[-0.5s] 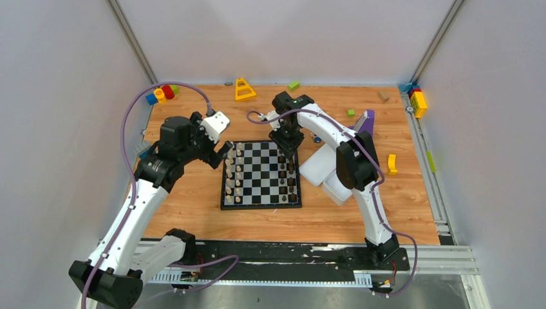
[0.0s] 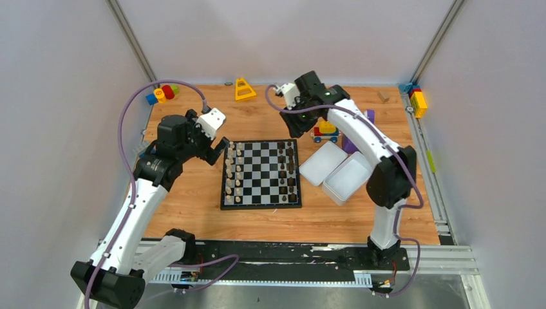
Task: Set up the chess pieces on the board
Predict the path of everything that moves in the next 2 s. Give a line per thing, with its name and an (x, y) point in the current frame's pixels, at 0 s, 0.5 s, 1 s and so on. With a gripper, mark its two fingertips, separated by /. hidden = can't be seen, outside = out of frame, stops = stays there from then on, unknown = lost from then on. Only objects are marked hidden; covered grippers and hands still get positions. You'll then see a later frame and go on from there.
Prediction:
robot's left gripper: (201, 129)/(222, 146) (180, 115)/(206, 125) (166, 118)/(194, 124) (164, 135)/(192, 141) (166, 141)/(194, 146)
robot's right gripper: (293, 136)/(300, 130) (338, 123)/(358, 115) (355, 129)/(382, 124) (354, 146)/(381, 140) (353, 146)/(379, 139)

